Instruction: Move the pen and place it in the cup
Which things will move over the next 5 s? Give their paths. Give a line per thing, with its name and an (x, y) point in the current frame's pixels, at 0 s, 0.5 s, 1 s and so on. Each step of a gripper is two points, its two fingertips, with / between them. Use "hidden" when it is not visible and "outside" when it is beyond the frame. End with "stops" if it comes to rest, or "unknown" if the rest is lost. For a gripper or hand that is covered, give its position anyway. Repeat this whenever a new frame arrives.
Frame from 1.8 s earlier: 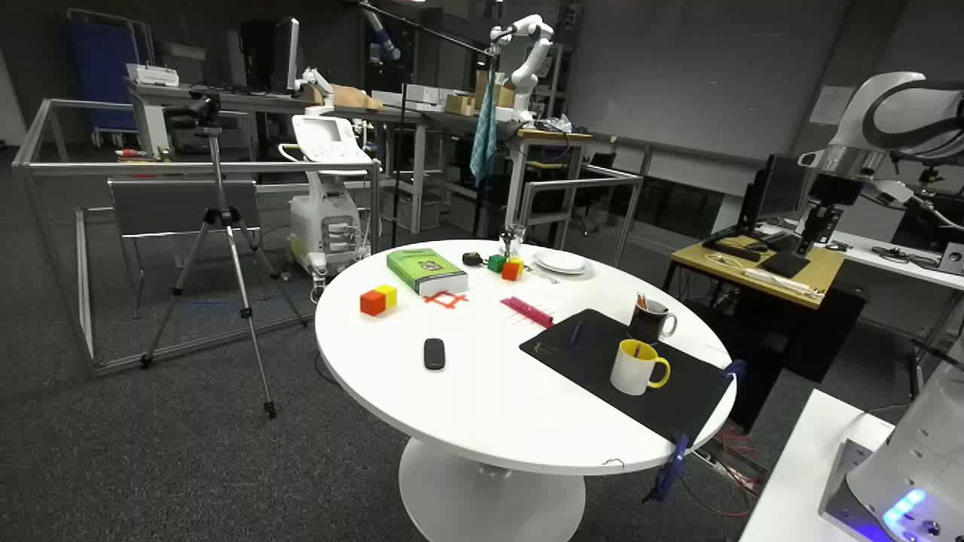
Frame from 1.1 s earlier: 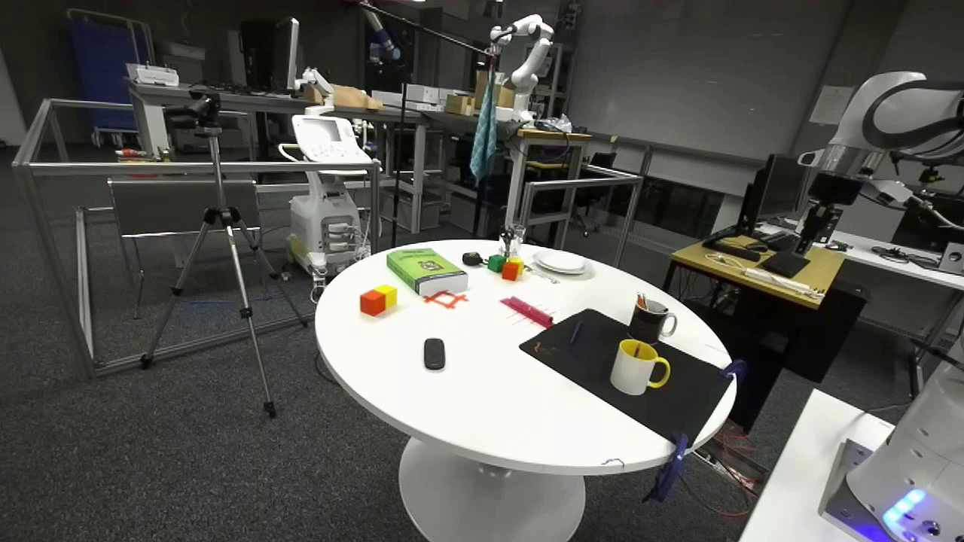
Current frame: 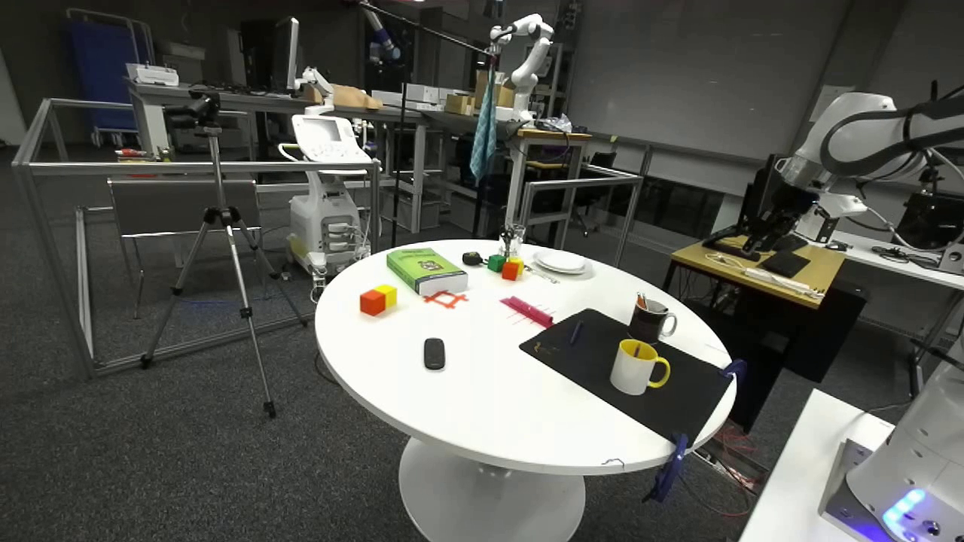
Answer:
gripper: (763, 249)/(746, 253) (743, 247)/(716, 246) (729, 241)/(698, 235) (728, 243)/(697, 236) (729, 247)/(694, 237) (705, 259)/(670, 249) (678, 272)/(644, 264) (654, 282)/(622, 273) (637, 291)/(605, 281) (636, 291)/(605, 281) (627, 297)/(598, 285)

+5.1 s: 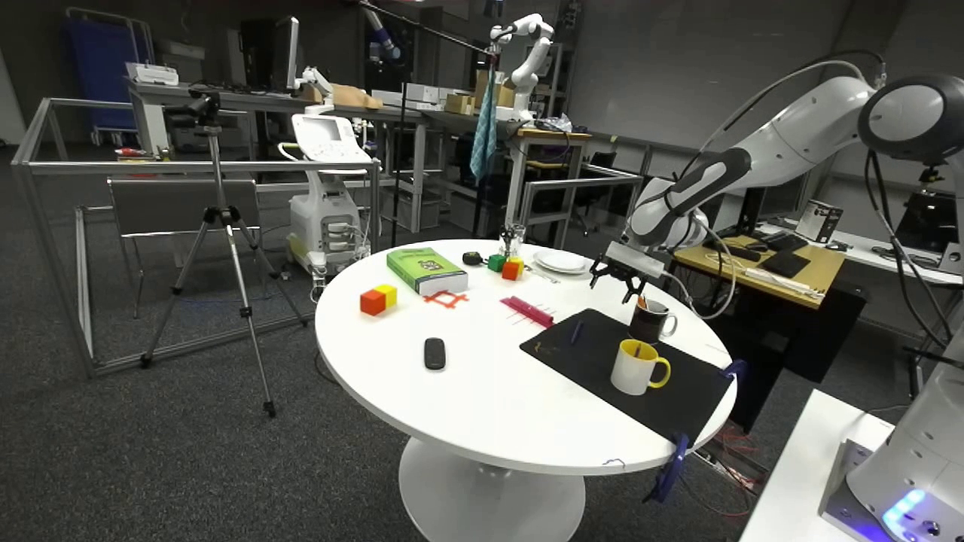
gripper: (622, 301)/(593, 288) (608, 313)/(580, 298) (603, 315)/(576, 301) (598, 318)/(570, 305) (597, 323)/(569, 311) (597, 328)/(568, 317) (597, 332)/(568, 321) (597, 329)/(568, 320) (598, 330)/(568, 322) stops

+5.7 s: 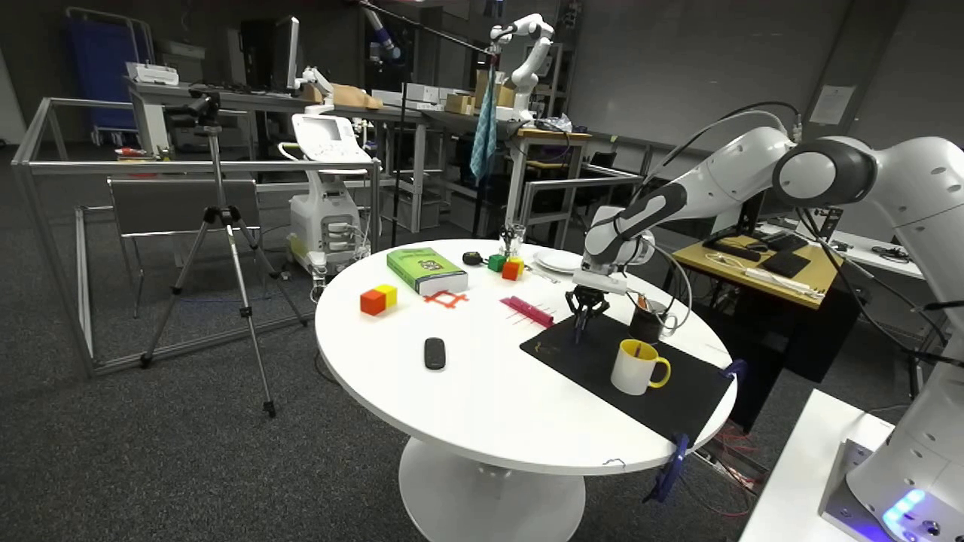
dark blue pen: (578, 330) (583, 324) (578, 303) (581, 284) (599, 268) (621, 258) (626, 258) (633, 258) (639, 266) (640, 280) (641, 293)
gripper: (581, 329)/(577, 328) (584, 321)/(581, 321) (579, 302)/(576, 301) (580, 272)/(577, 272) (600, 254)/(596, 254) (621, 243)/(617, 244) (623, 245)/(620, 245) (639, 242)/(635, 242) (655, 256)/(651, 256) (656, 267)/(652, 267) (653, 280)/(649, 280)

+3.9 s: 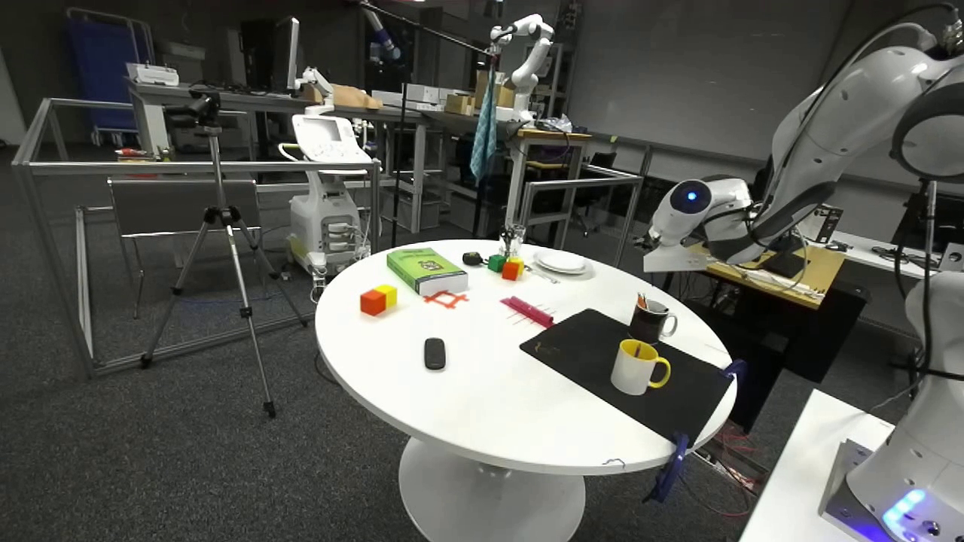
dark blue pen: (639, 262) (639, 276) (640, 291) (642, 298) (644, 305) stops
gripper: (651, 251)/(647, 251) (657, 264)/(653, 264) (654, 277)/(650, 276) (650, 287)/(645, 286) (654, 289)/(633, 289) (658, 285)/(627, 283) (655, 272)/(624, 270) (653, 263)/(622, 263) (658, 264)/(629, 266) (670, 264)/(642, 266) (676, 262)/(650, 262)

